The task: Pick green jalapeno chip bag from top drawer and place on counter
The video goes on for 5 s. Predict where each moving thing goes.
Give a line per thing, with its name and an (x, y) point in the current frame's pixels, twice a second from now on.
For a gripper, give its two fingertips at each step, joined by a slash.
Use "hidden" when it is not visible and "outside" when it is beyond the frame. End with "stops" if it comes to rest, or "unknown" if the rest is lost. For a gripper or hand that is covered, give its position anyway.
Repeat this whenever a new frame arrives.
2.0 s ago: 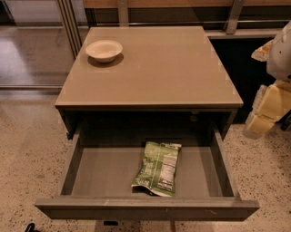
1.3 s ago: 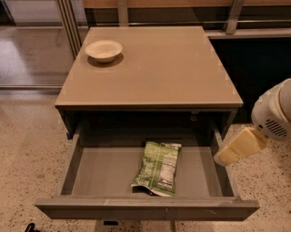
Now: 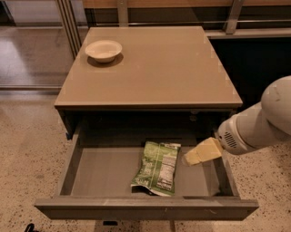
green jalapeno chip bag: (157, 169) (157, 169) (157, 169) (157, 169) (157, 169) (158, 168) (159, 168) (160, 167) (161, 166) (163, 165) (160, 158)
robot gripper: (184, 161)/(226, 126) (167, 165)/(209, 130) (150, 169)/(192, 135) (152, 173)/(192, 140) (147, 174)/(186, 145) (143, 173)/(179, 147) (146, 172)/(175, 152) (149, 170)/(171, 157) (153, 169)/(167, 160) (157, 167)/(165, 162) (154, 160)/(161, 156)

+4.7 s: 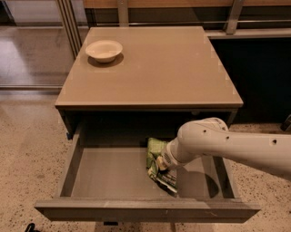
green jalapeno chip bag: (163, 164) (159, 154) (155, 144) (152, 136) (151, 131) (154, 123) (168, 104) (182, 85) (190, 76) (190, 68) (191, 64)
robot gripper: (158, 167)/(164, 162) (153, 157)/(159, 152) (148, 147)/(155, 143) (144, 139)/(151, 134) (143, 134)/(150, 129) (145, 126)/(153, 121) (158, 106)/(165, 101) (172, 87)/(179, 82) (181, 77)/(188, 73) (182, 69)/(189, 66) (183, 66)/(190, 63)

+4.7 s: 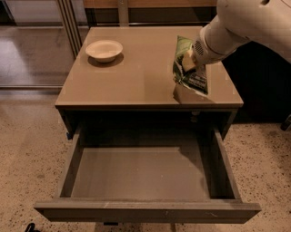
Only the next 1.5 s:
green jalapeno chip bag: (191, 65) (191, 64) (197, 73) (201, 82)
robot gripper: (183, 67)/(190, 63) (183, 66)/(191, 63) (176, 73)/(201, 63) (167, 80)/(210, 63)

